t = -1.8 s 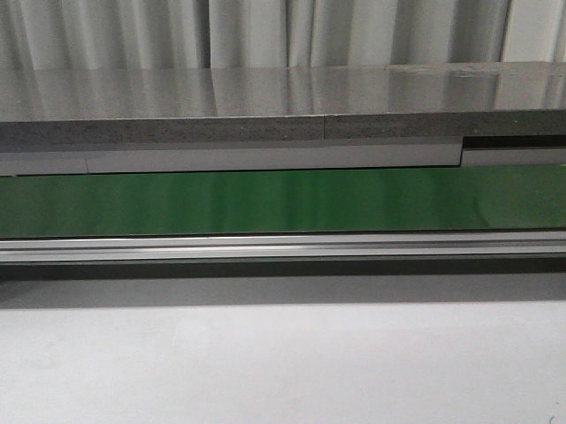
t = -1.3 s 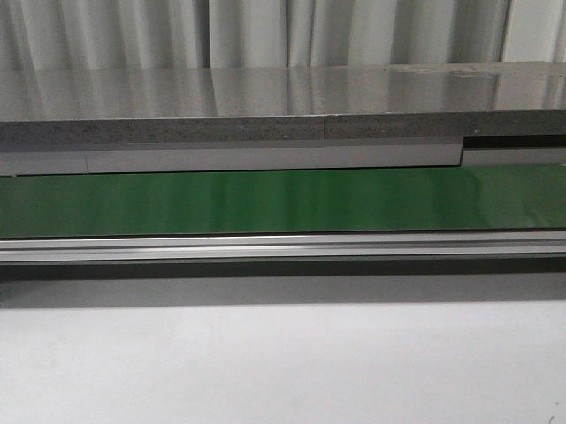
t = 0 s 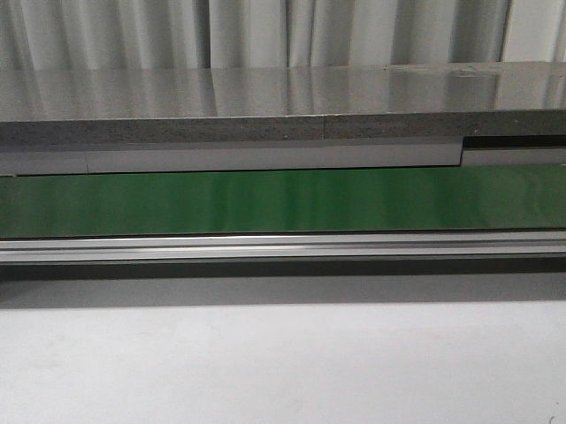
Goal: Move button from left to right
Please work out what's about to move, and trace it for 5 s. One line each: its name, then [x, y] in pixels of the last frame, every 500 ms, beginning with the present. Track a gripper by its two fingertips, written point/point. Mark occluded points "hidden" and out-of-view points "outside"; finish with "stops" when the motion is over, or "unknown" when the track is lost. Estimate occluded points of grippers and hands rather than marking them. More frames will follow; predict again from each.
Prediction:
black push button with orange cap: hidden hidden hidden hidden [11, 185] [43, 185] [82, 185] [120, 184] [158, 184] [196, 184] [233, 183]
robot's left gripper: outside outside outside outside outside/[17, 126] outside/[13, 23] outside outside stops

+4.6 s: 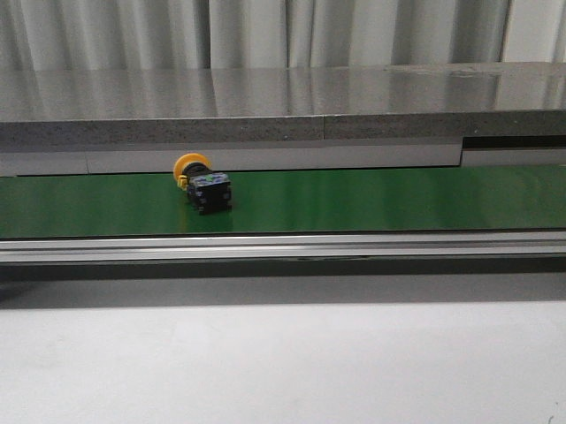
black push button with orange cap: [203, 184] [240, 183] [276, 182] [314, 181] [352, 181] [390, 180] [429, 180] [456, 179] [474, 174] hidden hidden
robot's right gripper: outside outside outside outside outside [489, 84]/[557, 79] [447, 153]/[499, 140] [441, 204]/[487, 188] [451, 209]/[477, 200] outside outside

